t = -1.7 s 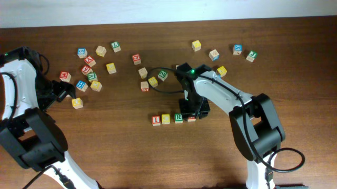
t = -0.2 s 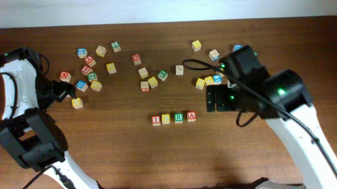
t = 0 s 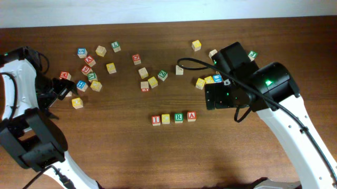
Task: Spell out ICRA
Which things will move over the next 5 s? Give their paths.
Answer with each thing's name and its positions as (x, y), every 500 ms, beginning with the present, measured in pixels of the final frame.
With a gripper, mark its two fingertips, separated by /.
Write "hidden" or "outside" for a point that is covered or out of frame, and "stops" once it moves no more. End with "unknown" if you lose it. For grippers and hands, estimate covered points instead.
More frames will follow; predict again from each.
robot's left gripper: (60, 118)/(77, 97) (113, 95)/(134, 87) (115, 107)/(123, 104) (133, 121)/(133, 121) (143, 122)/(143, 122) (148, 125)/(148, 125) (152, 124)/(152, 124) (153, 122)/(153, 122) (156, 123)/(156, 123) (150, 129)/(150, 129) (165, 134)/(165, 134)
robot's right gripper: (211, 98)/(242, 96) (231, 87)/(260, 90) (216, 103)/(239, 107) (220, 114)/(220, 114) (207, 112)/(207, 112) (200, 118)/(200, 118) (193, 117)/(193, 117) (191, 117)/(191, 117) (190, 117)/(190, 117) (192, 117)/(193, 117) (209, 113)/(210, 113)

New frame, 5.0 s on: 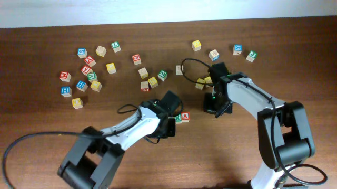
robot's left gripper: (165, 134)/(165, 134) (165, 129)/(165, 129) (165, 130)/(165, 130) (125, 111)/(125, 111) (115, 112)/(115, 112) (115, 112)/(115, 112) (115, 112)/(115, 112) (115, 112)/(115, 112) (115, 112)/(115, 112) (115, 113)/(115, 113) (125, 118)/(125, 118)
robot's right gripper: (210, 113)/(211, 113) (213, 113)/(214, 113) (212, 115)/(213, 116) (213, 115)/(213, 115) (183, 103)/(183, 103) (184, 107)/(184, 107) (181, 109)/(181, 109) (181, 110)/(181, 110) (182, 112)/(182, 112) (186, 109)/(186, 109) (201, 115)/(201, 115)

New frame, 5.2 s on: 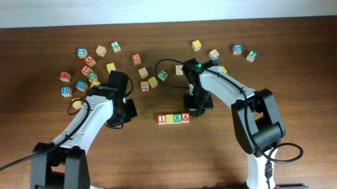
robot's left gripper: (128, 120)/(128, 120) (128, 120)/(128, 120) (136, 118)/(136, 118) (151, 122)/(151, 122) (155, 122)/(155, 122) (155, 122)/(155, 122) (155, 122)/(155, 122) (153, 123)/(153, 123) (127, 116)/(127, 116) (107, 114)/(132, 106) (107, 114)/(132, 105)
robot's right gripper: (193, 116)/(193, 116) (189, 115)/(189, 115) (194, 117)/(194, 117) (192, 119)/(192, 119) (191, 119)/(192, 119) (189, 118)/(189, 118) (189, 118)/(189, 118) (190, 118)/(190, 118) (219, 111)/(219, 111) (237, 126)/(269, 130) (237, 130)/(269, 134)

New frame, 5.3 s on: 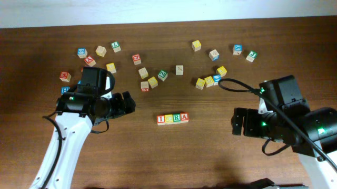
robot's left gripper: (107, 114)/(132, 105) (107, 115)/(132, 106) (107, 115)/(132, 106) (107, 114)/(132, 106) (107, 114)/(132, 106) (107, 114)/(132, 106) (107, 114)/(132, 106) (107, 114)/(132, 106) (107, 115)/(132, 106) (102, 111)/(128, 109) (96, 129)/(124, 134)
robot's right gripper: (232, 122)/(264, 125) (243, 108)/(273, 111) (243, 111)/(271, 111) (237, 112)/(264, 110) (235, 115)/(262, 112) (238, 114)/(265, 113) stops

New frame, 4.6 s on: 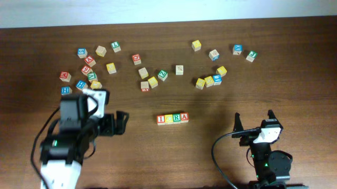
robot's left gripper: (99, 115)/(126, 115) (96, 129)/(124, 134) (94, 119)/(123, 126) (82, 117)/(112, 118) (78, 122)/(107, 118) stops

